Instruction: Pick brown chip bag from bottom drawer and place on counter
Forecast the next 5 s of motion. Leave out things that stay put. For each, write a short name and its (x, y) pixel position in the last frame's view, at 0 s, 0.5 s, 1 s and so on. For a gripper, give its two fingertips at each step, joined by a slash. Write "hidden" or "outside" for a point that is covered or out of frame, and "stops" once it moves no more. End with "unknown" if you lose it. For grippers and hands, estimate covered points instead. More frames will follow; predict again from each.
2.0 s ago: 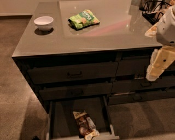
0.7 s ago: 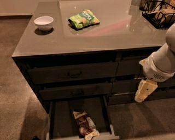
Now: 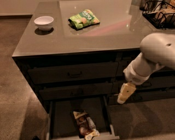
robot gripper: (120, 102)/(124, 72) (108, 112)/(115, 87) (103, 112)/(111, 89) (98, 113)/(105, 92) (90, 118)/(97, 99) (89, 118)/(96, 99) (88, 117)/(95, 99) (87, 121)/(93, 103) (86, 125)/(90, 106) (83, 127)/(89, 109) (81, 126)/(86, 112)

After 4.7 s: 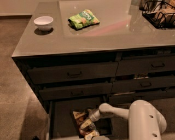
brown chip bag: (86, 126) (85, 126) (85, 126) (85, 125) (86, 122) (89, 118) (92, 115) (97, 111) (98, 104) (97, 95) (95, 86)
robot gripper: (82, 127)/(88, 110) (81, 125)/(86, 112) (81, 122)/(83, 115) (81, 119)/(82, 115) (83, 115)/(84, 112) (88, 112)/(88, 109) (93, 110)/(93, 107) (98, 106)/(98, 102) (97, 99)/(97, 94) (96, 89)/(95, 84) (94, 79)/(94, 75)

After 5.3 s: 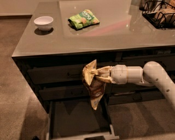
brown chip bag: (94, 83) (93, 74) (94, 63) (94, 46) (94, 32) (92, 24) (89, 25) (93, 29) (96, 31) (98, 32) (97, 32)
robot gripper: (95, 77)/(94, 72) (96, 67)/(96, 62) (96, 55)/(96, 49) (97, 38)/(97, 32) (97, 21)/(97, 14) (95, 13)/(95, 6) (90, 15)/(91, 9) (93, 20)/(93, 14) (94, 22)/(94, 17) (94, 25)/(94, 18) (93, 28)/(92, 17)

